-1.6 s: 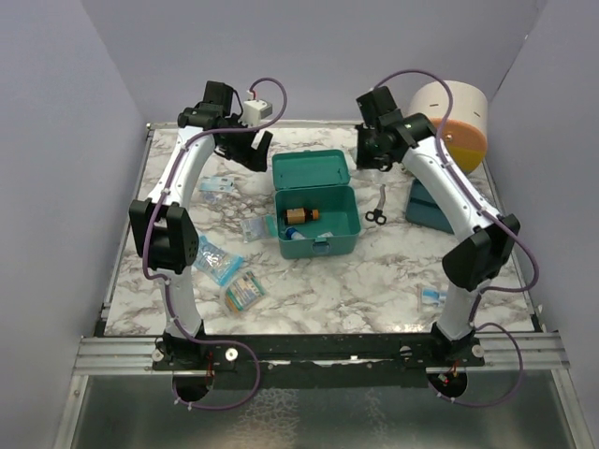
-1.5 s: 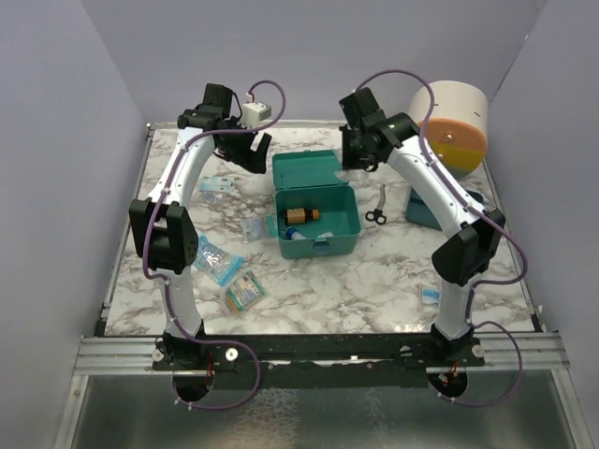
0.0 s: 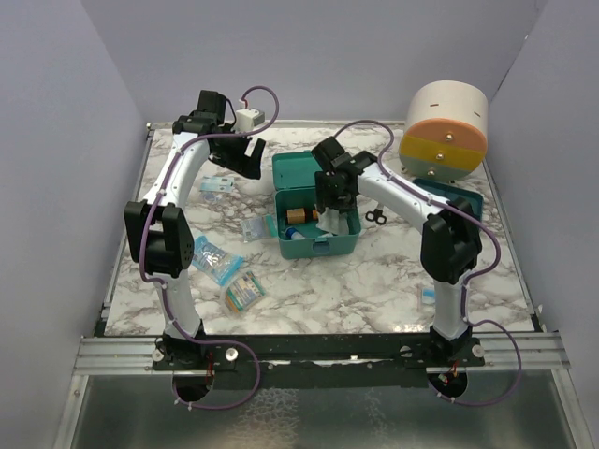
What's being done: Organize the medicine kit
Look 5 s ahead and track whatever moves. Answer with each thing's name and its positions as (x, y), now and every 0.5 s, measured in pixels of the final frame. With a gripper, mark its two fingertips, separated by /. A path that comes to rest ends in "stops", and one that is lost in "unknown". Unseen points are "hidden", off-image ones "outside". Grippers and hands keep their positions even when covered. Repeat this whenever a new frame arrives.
clear bag with blue roll: (432, 297) (432, 297) (432, 297) (432, 297) (432, 297) (432, 297) (446, 301) (446, 300) (446, 296) hidden hidden
robot's right gripper: (322, 212)/(339, 211) (332, 195)/(363, 197) (397, 241)/(424, 266) (415, 277)/(428, 308) (416, 285)/(426, 315) (418, 292)/(426, 314) (419, 296)/(423, 307) (420, 298)/(422, 304) (418, 290)/(419, 290) (409, 237)/(410, 238) (392, 199)/(393, 199)

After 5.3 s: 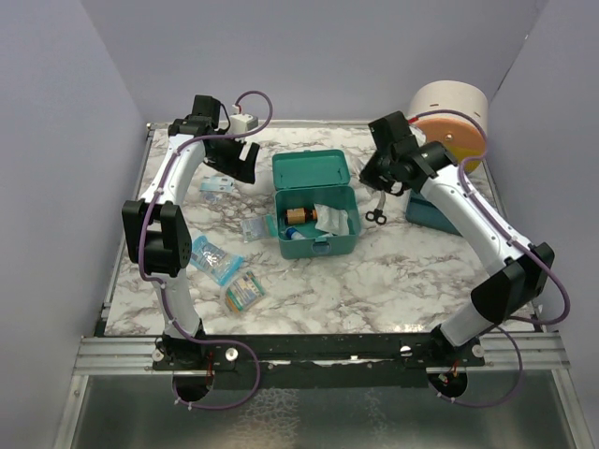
clear bag with blue roll: (365, 175) (327, 186) (331, 206) (339, 217) stops
robot's left gripper: (233, 171)/(254, 181) (233, 172)/(254, 181) (233, 172)/(254, 181) (232, 173)/(254, 182) (231, 173)/(253, 183) (231, 176)/(253, 185) (231, 175)/(252, 185) (227, 186)/(246, 200) (243, 209)/(254, 228) (249, 225)/(257, 245) (252, 221)/(257, 236)
robot's right gripper: (362, 180)/(363, 181) (327, 190)/(328, 190) (332, 212)/(333, 213) (339, 222)/(340, 223) (336, 219)/(336, 220) (335, 221)/(336, 222) (328, 212)/(338, 216) (322, 190)/(344, 200) (328, 167)/(350, 179) (356, 163)/(378, 179) (368, 176)/(389, 193)

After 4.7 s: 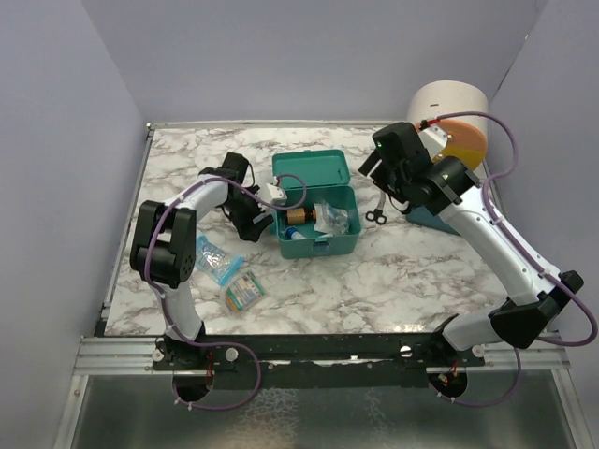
small clear bag with teal strip: (258, 228) (259, 211) (259, 194) (270, 183) (317, 196) (332, 206) (336, 210) stops
robot's left gripper: (250, 221)/(258, 241) (253, 223)/(256, 231) (249, 222)/(251, 226) (260, 184)/(261, 185) (307, 199)/(307, 200) (325, 208)/(325, 208) (335, 207)/(335, 208) (326, 194)/(335, 212) (206, 158)/(241, 165) (198, 231)/(230, 219) (200, 259)/(225, 238)
robot's right gripper: (366, 167)/(388, 184) (369, 180)/(390, 197) (370, 182)/(391, 200) (372, 177)/(393, 194) (384, 172)/(404, 191) (406, 157)/(425, 179) (411, 158)/(431, 181) (405, 161)/(430, 186) (348, 142)/(383, 153) (340, 132)/(374, 140) (344, 130)/(379, 138)

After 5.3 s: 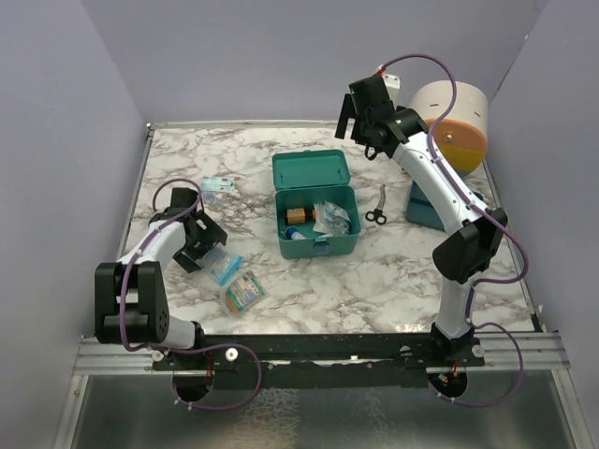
blue-edged zip bag: (213, 259) (212, 258) (209, 174) (283, 174) (294, 199) (301, 216) (300, 221) (295, 221) stops
robot's left gripper: (200, 266)/(223, 243) (207, 257)/(211, 252) (203, 175)/(208, 172) (280, 176)/(285, 176) (292, 203)/(297, 202) (297, 223)/(302, 223) (296, 229)/(305, 228) (286, 222)/(313, 222) (279, 180)/(308, 184) (228, 213)/(250, 232) (239, 253)/(248, 278)
robot's right gripper: (344, 132)/(379, 140) (346, 135)/(380, 142) (353, 133)/(388, 142) (371, 123)/(404, 137) (381, 136)/(414, 153) (385, 145)/(416, 162) (389, 142)/(420, 160) (389, 141)/(420, 159) (386, 142)/(417, 159) (388, 140)/(420, 157) (390, 141)/(423, 158)

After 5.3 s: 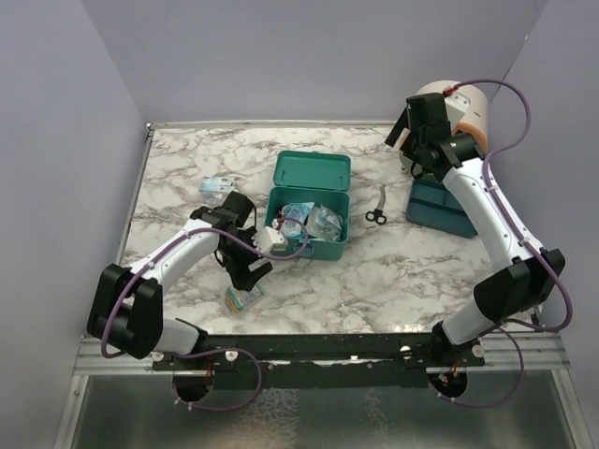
colorful bandage packet: (243, 293) (243, 293) (241, 292) (237, 281) (238, 237) (285, 202) (307, 209) (318, 213) (324, 217) (323, 223) (323, 225)
robot's left gripper: (243, 265)/(252, 290) (243, 275)/(254, 298) (247, 284)/(250, 290) (247, 272)/(249, 278) (241, 236)/(242, 238) (295, 186)/(297, 187) (309, 200)/(311, 200) (325, 201)/(327, 201) (328, 210)/(331, 210) (327, 217)/(329, 216) (325, 217)/(328, 217)
robot's right gripper: (398, 139)/(430, 157) (400, 140)/(432, 159) (401, 143)/(433, 163) (401, 146)/(432, 166) (399, 150)/(430, 170) (400, 148)/(430, 169) (417, 144)/(448, 166) (430, 138)/(462, 162) (437, 145)/(468, 169) stops

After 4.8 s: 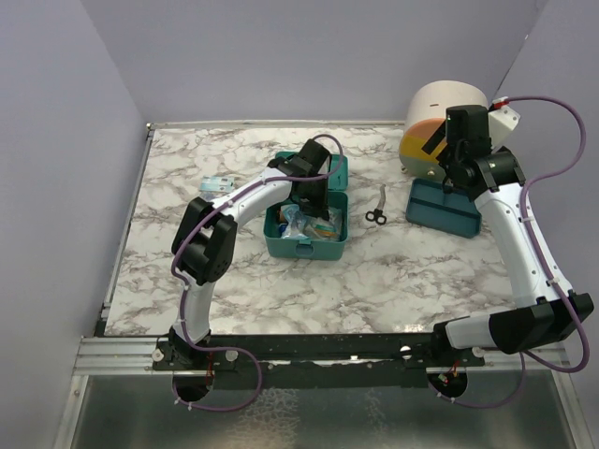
robot's left gripper: (325, 218)/(328, 218) (326, 218)/(328, 217) (325, 218)/(328, 218) (322, 213)/(328, 214) (320, 213)/(327, 213) (309, 199)/(320, 201) (271, 169)/(299, 175) (254, 167)/(282, 171) stops
robot's right gripper: (438, 146)/(470, 170) (438, 146)/(470, 170) (438, 146)/(470, 170) (437, 147)/(468, 171) (435, 152)/(466, 175) (429, 159)/(461, 181) (420, 177)/(450, 189) (418, 191)/(446, 197) (409, 207)/(431, 213) (399, 208)/(419, 214) (406, 212)/(416, 214)

